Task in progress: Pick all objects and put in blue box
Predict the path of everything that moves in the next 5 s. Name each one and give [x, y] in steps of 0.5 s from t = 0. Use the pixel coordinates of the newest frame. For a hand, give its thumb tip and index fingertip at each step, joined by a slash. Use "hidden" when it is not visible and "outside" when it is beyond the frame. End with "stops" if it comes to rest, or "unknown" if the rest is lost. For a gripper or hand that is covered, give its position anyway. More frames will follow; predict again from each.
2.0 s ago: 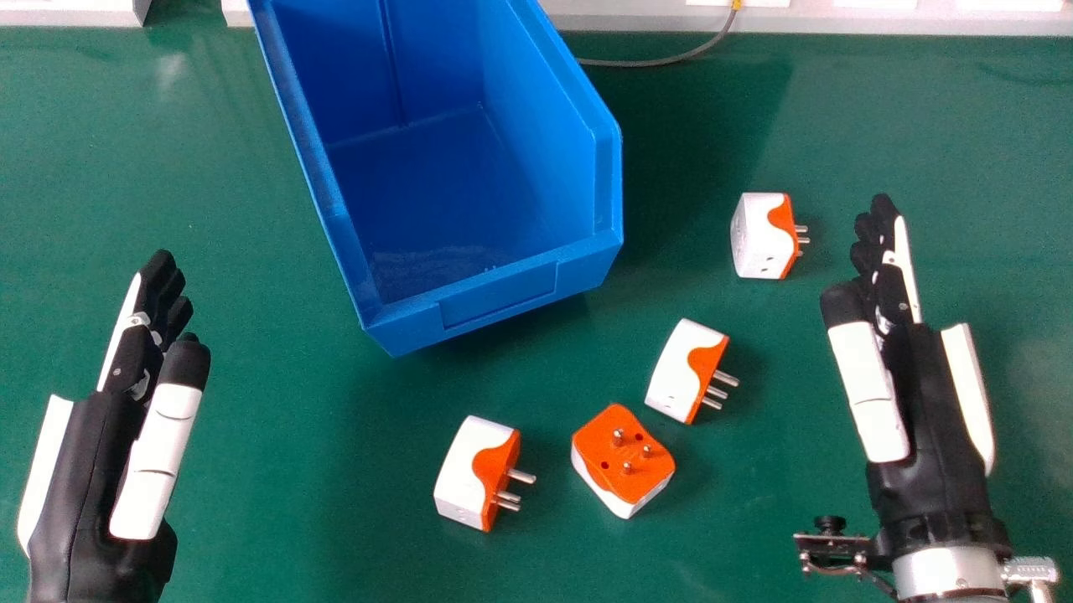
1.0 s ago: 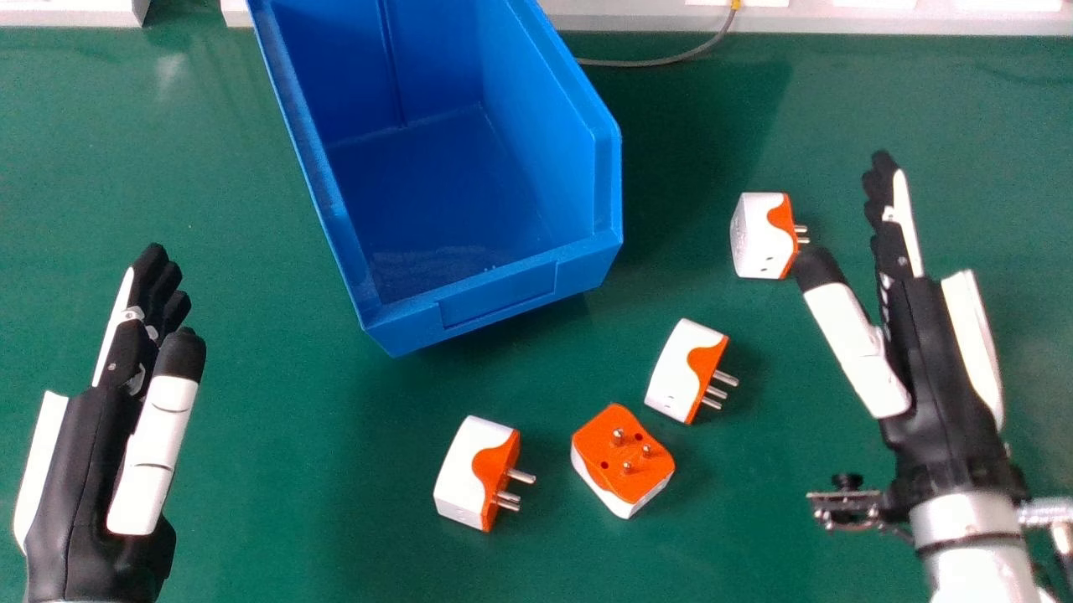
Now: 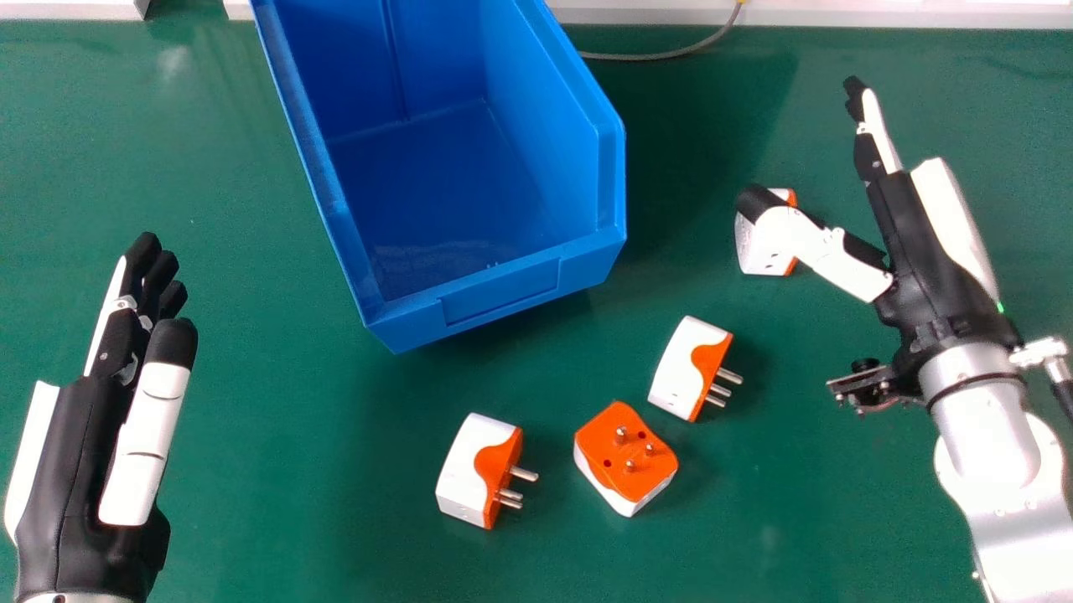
left robot hand: [176, 327]/[148, 240] [171, 327]/[144, 240] [164, 327]/[134, 241] [156, 332]/[127, 246] [155, 331]/[125, 245] [157, 322]/[126, 235] [146, 327]/[119, 239] [118, 335]/[104, 244] [102, 336]/[87, 243] [90, 338]/[77, 244] [78, 354]/[57, 251]
right robot hand: [748, 198]/[852, 84] [726, 228]/[826, 96] [718, 260]/[793, 123] [743, 286]/[782, 134] [760, 286]/[782, 126] [760, 270]/[779, 110] [755, 290]/[767, 135] [754, 306]/[755, 159] [759, 311]/[757, 166] stops

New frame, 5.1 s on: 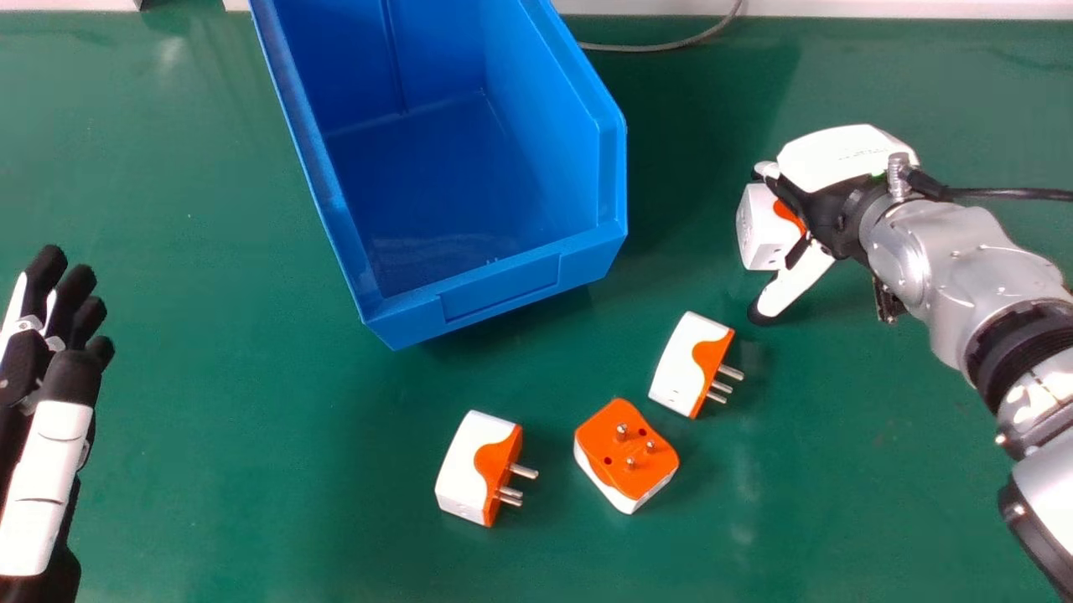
white and orange plug adapter: [775, 224] [775, 224] [776, 234] [778, 244] [777, 250] [771, 251] [773, 250] [781, 226] [792, 187] [774, 212] [753, 251]
left robot hand: [75, 358]/[52, 253] [67, 362]/[45, 255] [66, 361]/[44, 252] [64, 360]/[44, 249] [61, 360]/[41, 248] [67, 361]/[46, 251] [80, 356]/[57, 250] [88, 347]/[66, 244] [90, 336]/[73, 238] [93, 325]/[78, 229] [94, 317]/[80, 225]
right robot hand: [759, 313]/[758, 174] [763, 313]/[758, 176] [774, 305]/[765, 186] [786, 296]/[773, 196] [787, 302]/[775, 201] [781, 304]/[772, 202] [784, 303]/[776, 201] [794, 280]/[781, 176] [806, 245]/[786, 137] [790, 275]/[760, 159] [774, 320]/[730, 195]

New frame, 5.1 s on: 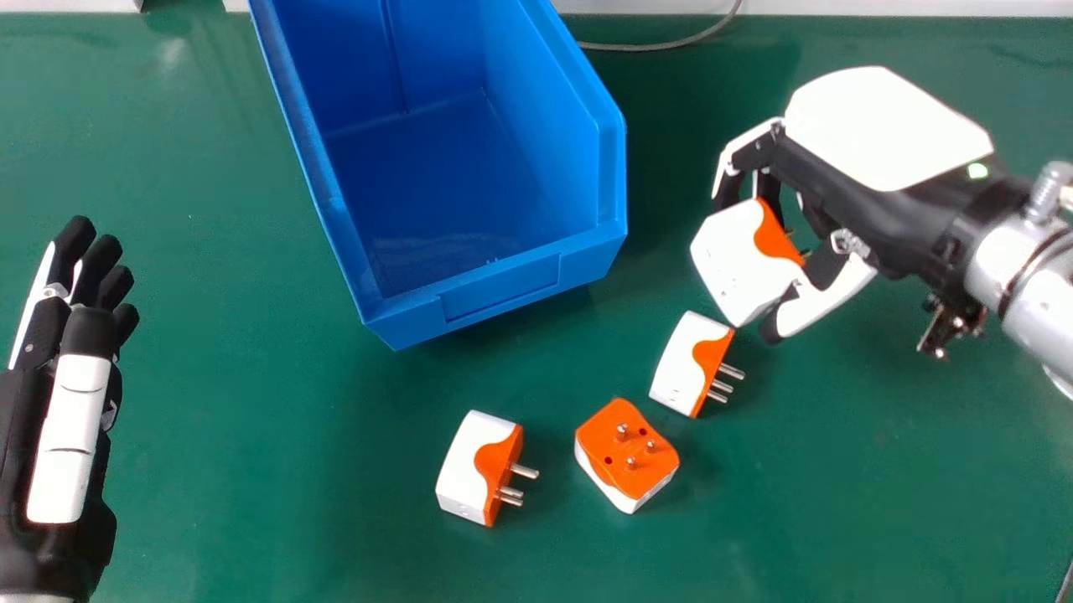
white and orange plug adapter: [748, 261] [714, 319] [652, 342] [561, 323] [485, 273] [435, 198] [424, 159] [430, 149] [436, 145] [442, 141] [450, 155]
left robot hand: [94, 315]/[80, 224] [96, 313]/[85, 223] [103, 311]/[94, 221] [119, 305]/[103, 213] [129, 298]/[111, 204] [134, 291]/[122, 199] [141, 290]/[135, 199] [147, 291]/[141, 201] [152, 293]/[144, 204] stops
right robot hand: [770, 332]/[723, 204] [744, 395]/[681, 260] [689, 422]/[613, 284] [604, 404]/[518, 266] [521, 352]/[447, 215] [464, 275]/[406, 141] [446, 227]/[407, 103] [446, 214]/[418, 95] [448, 208]/[427, 92] [450, 203]/[436, 88] [459, 215]/[443, 102]

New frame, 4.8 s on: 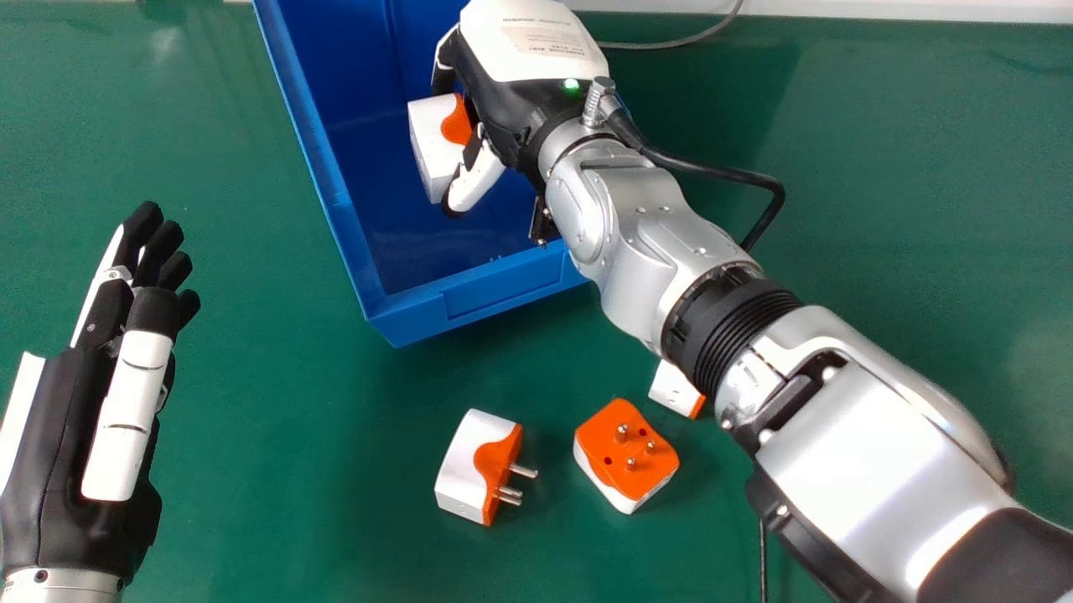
white and orange plug adapter: [446, 147] [454, 164] [464, 204] [459, 202] [443, 191] stops
left robot hand: [158, 295]/[149, 209] [156, 298]/[142, 211] [154, 303]/[137, 211] [152, 300]/[140, 209] [152, 297]/[141, 206] [156, 293]/[143, 202] [159, 290]/[144, 198] [169, 288]/[153, 198] [185, 277]/[165, 187] [196, 275]/[182, 182] [194, 281]/[181, 188]
right robot hand: [453, 208]/[441, 94] [466, 224]/[446, 111] [478, 256]/[454, 152] [471, 262]/[459, 147] [452, 249]/[448, 109] [440, 207]/[430, 54] [429, 164]/[411, 0] [449, 171]/[411, 0] [465, 291]/[423, 64] [488, 410]/[465, 147] [571, 425]/[609, 167]

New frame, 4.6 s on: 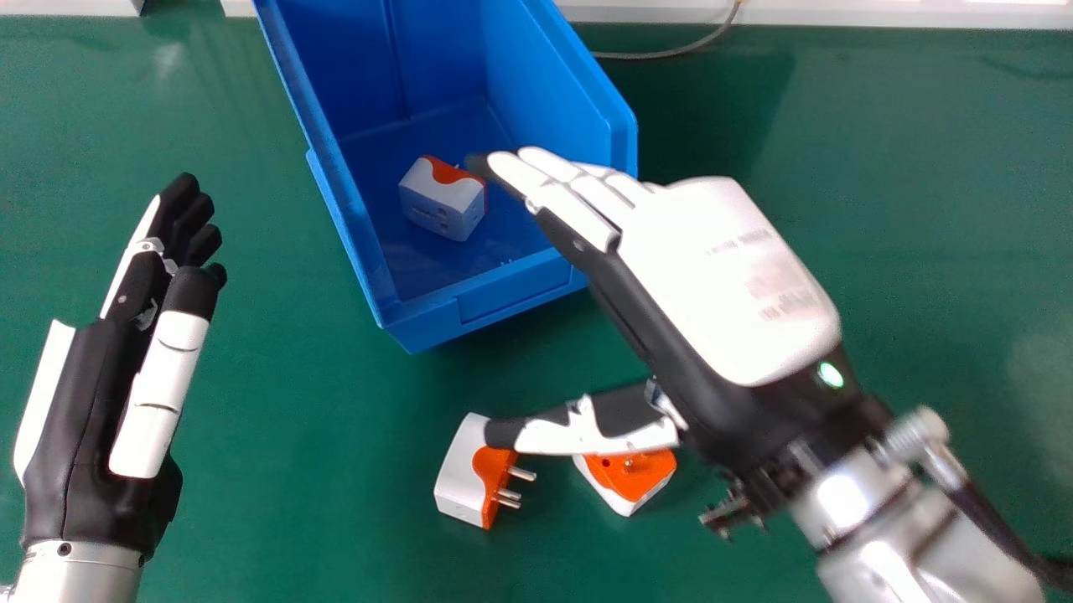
left robot hand: [198, 275]/[186, 181] [194, 282]/[180, 190] [192, 287]/[177, 197] [192, 288]/[176, 197] [192, 284]/[172, 195] [193, 278]/[173, 189] [194, 273]/[172, 182] [188, 272]/[161, 180] [176, 271]/[151, 179] stops
right robot hand: [493, 434]/[474, 164] [590, 423]/[643, 167] [658, 413]/[743, 192] [675, 409]/[736, 245] [672, 424]/[722, 276] [670, 429]/[720, 284] [666, 427]/[716, 288] [668, 427]/[715, 292] [677, 431]/[718, 298] [680, 432]/[718, 298] [674, 430]/[710, 293]

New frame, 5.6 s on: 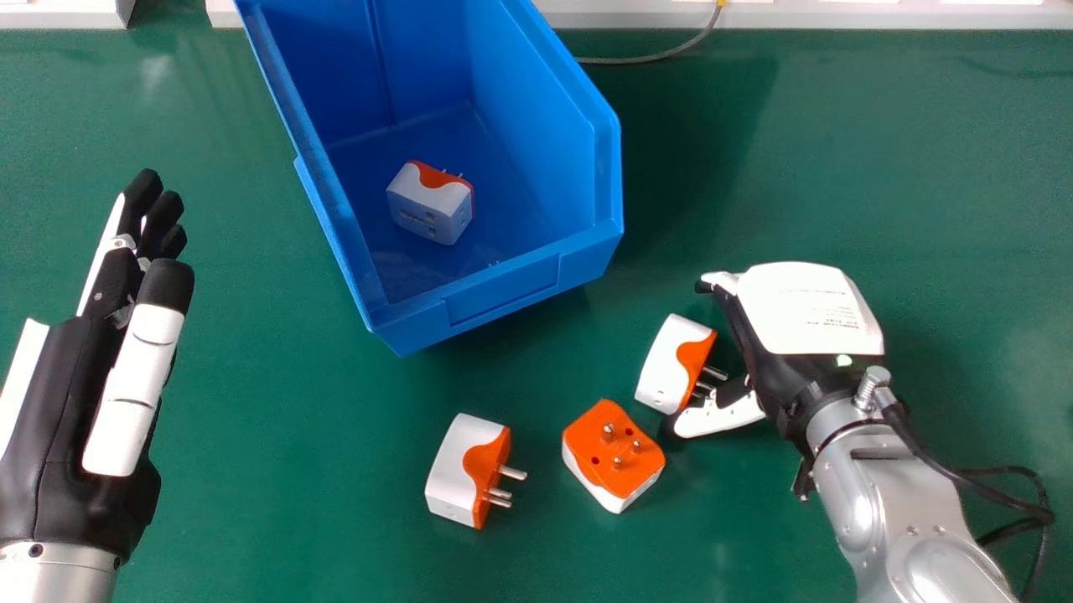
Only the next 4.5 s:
white and orange plug adapter: [677, 365] [677, 365] [677, 365] [678, 353] [675, 339] [661, 345] [658, 346] [663, 355] [676, 371] [696, 379]
right robot hand: [667, 429]/[701, 286] [666, 429]/[697, 289] [665, 429]/[694, 292] [662, 417]/[689, 290] [659, 401]/[680, 288] [661, 402]/[666, 293] [664, 404]/[662, 294] [669, 414]/[668, 303] [681, 429]/[681, 317] [702, 439]/[701, 323]

